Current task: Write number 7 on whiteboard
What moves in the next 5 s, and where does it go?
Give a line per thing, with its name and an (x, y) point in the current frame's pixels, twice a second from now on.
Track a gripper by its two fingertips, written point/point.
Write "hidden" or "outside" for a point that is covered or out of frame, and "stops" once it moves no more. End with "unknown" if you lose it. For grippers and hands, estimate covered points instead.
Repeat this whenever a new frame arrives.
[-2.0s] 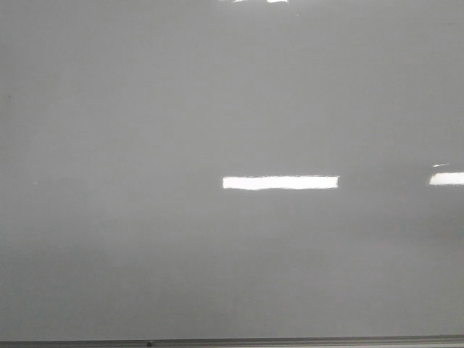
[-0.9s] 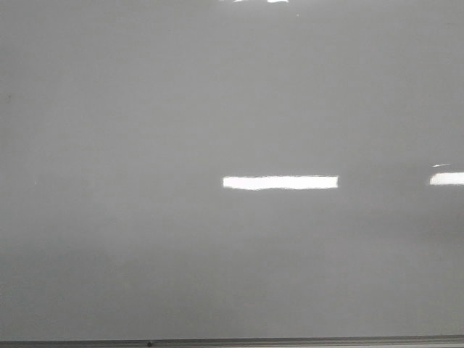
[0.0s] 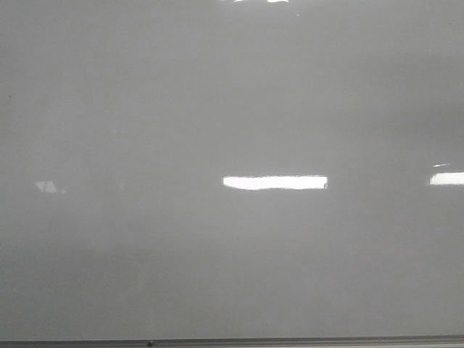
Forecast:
whiteboard marker with black cap and taped red piece: hidden hidden hidden hidden hidden hidden hidden hidden (60, 41) (190, 110) (224, 127)
left gripper: outside outside outside outside outside outside outside outside outside (157, 206)/(178, 183) (169, 214)/(193, 192)
right gripper: outside outside outside outside outside outside outside outside outside (461, 71)/(455, 58) (343, 117)/(302, 57)

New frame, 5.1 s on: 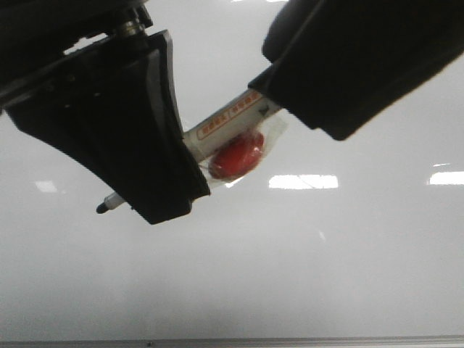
whiteboard marker with black cap and taped red piece: (226, 128) (234, 120) (240, 117) (341, 67) (370, 21) (320, 11) (320, 37) (350, 66) (350, 117) (360, 77) (371, 35)
left gripper: (171, 216)/(196, 194) (181, 207)/(205, 186) (189, 206)/(212, 183) (88, 66)/(110, 46) outside outside outside outside outside outside outside
right gripper: (319, 126)/(271, 57) (301, 116)/(255, 59) (299, 112)/(255, 67) (403, 60)/(363, 24) (421, 19)/(400, 3) (353, 8)/(342, 0) (342, 34)/(329, 15) (375, 62)/(360, 46) (377, 113)/(358, 97) outside outside

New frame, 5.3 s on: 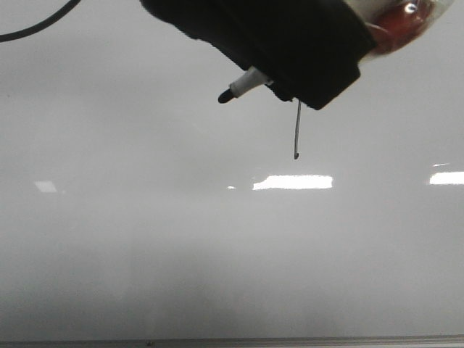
whiteboard marker with black cap and taped red piece: (377, 9) (334, 20) (77, 47) (13, 66) (5, 82) hidden hidden hidden hidden hidden hidden
left gripper: (335, 93)/(304, 86) (296, 99)/(269, 98) (58, 88)/(51, 79) outside outside outside outside outside outside outside outside

